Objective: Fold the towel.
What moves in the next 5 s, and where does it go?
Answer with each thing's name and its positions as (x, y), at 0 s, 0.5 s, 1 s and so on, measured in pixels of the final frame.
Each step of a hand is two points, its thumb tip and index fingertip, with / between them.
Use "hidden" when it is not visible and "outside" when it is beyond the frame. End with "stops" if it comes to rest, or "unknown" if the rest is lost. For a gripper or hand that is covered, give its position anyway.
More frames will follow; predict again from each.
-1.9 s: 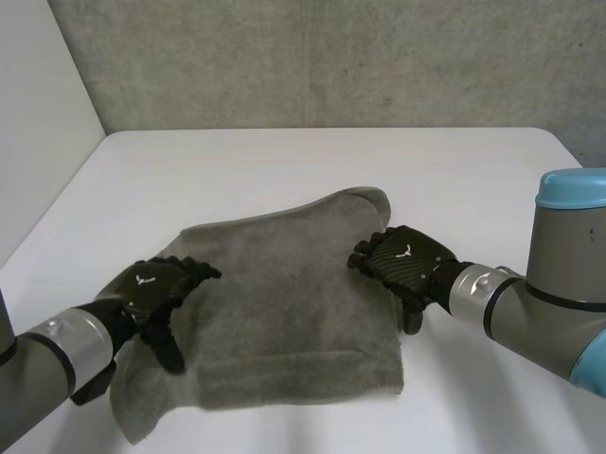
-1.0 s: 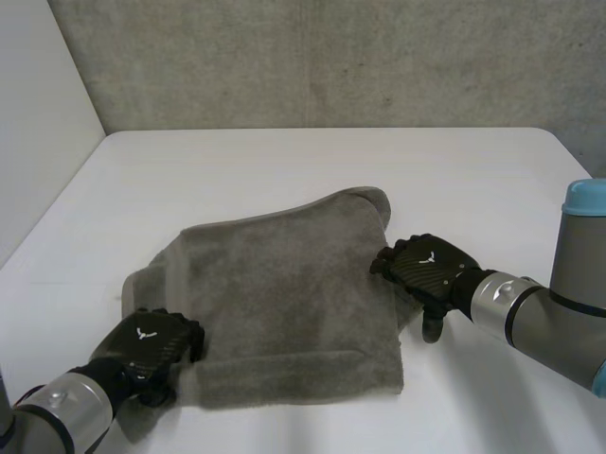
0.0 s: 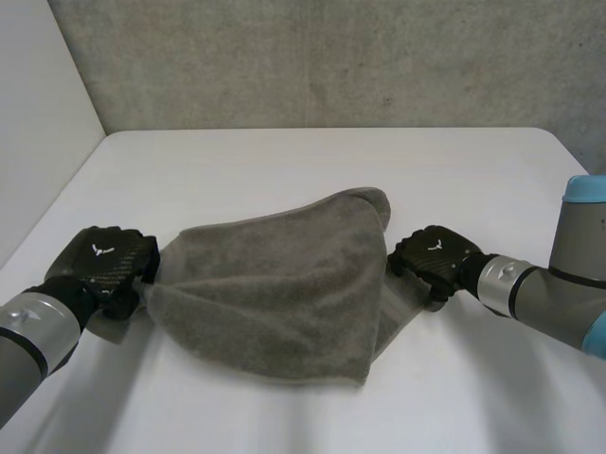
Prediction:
gray towel: (273, 288) (273, 288) (273, 288) (273, 288) (330, 245) (358, 242) (338, 182) (327, 181) (328, 257) stops
left hand: (130, 309)/(149, 282) (130, 309)/(150, 283) (130, 309)/(150, 282) (131, 309)/(151, 282) (125, 269)/(145, 237) (136, 246)/(156, 216) (146, 130)/(166, 113) (161, 169)/(180, 152) (177, 291)/(194, 270) (172, 280)/(192, 234) (164, 284)/(188, 228)
right hand: (433, 306)/(397, 273) (434, 305)/(400, 273) (431, 295)/(404, 272) (428, 285)/(409, 270) outside outside outside (519, 246)/(499, 235) (521, 269)/(501, 257) (520, 286)/(500, 273) (517, 289)/(498, 275)

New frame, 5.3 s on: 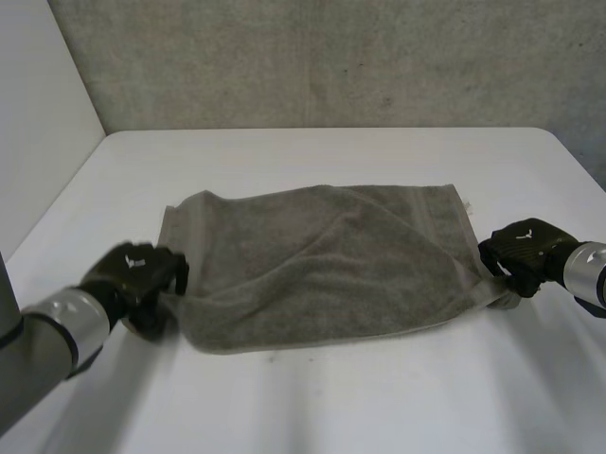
gray towel: (324, 266) (326, 265) (328, 263) (331, 259) (333, 256) (333, 256) (333, 256) (335, 240) (340, 271) (347, 278) (342, 271)
left hand: (157, 324)/(180, 291) (160, 341)/(183, 306) (163, 338)/(185, 301) (165, 322)/(188, 284) (169, 306)/(192, 269) (175, 287)/(195, 252) (173, 265)/(190, 241) (137, 266)/(156, 238) (131, 315)/(158, 280) (168, 270)/(190, 240) (182, 250)/(198, 222)
right hand: (517, 290)/(498, 276) (516, 292)/(497, 278) (515, 294)/(496, 280) (514, 295)/(496, 281) (514, 297)/(495, 283) (511, 301)/(492, 286) (512, 298)/(493, 284) (561, 269)/(540, 255) (600, 277)/(594, 258) (548, 255)/(533, 244) (516, 228)/(500, 218)

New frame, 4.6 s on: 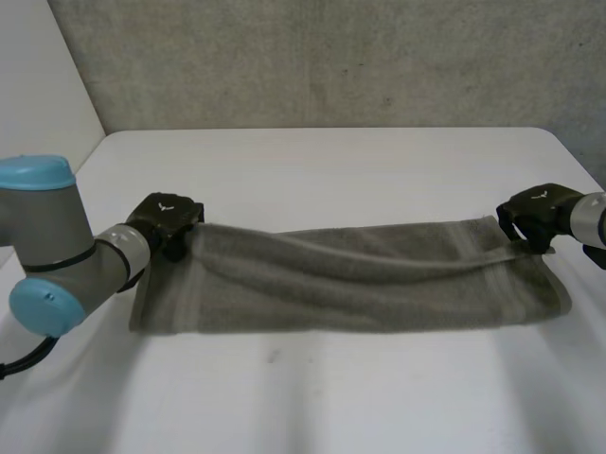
gray towel: (348, 278) (341, 269) (341, 269) (361, 272) (381, 275) (390, 279) (382, 282) (374, 286) (379, 285) (341, 284) (333, 290)
left hand: (177, 256)/(197, 227) (183, 248)/(199, 220) (179, 258)/(206, 191) (183, 265)/(212, 192) (188, 273)/(217, 193) (194, 276)/(224, 191) (202, 273)/(233, 185) (210, 269)/(242, 180) (225, 272)/(260, 180) (221, 272)/(257, 178) (231, 222)/(254, 120)
right hand: (534, 249)/(515, 239) (511, 223)/(496, 213) (518, 165)/(501, 96) (552, 210)/(535, 158) (586, 255)/(569, 221) (583, 286)/(562, 257) (526, 296)/(493, 252) (470, 305)/(425, 246) (482, 303)/(455, 267) (331, 298)/(305, 277) (342, 279)/(298, 230)

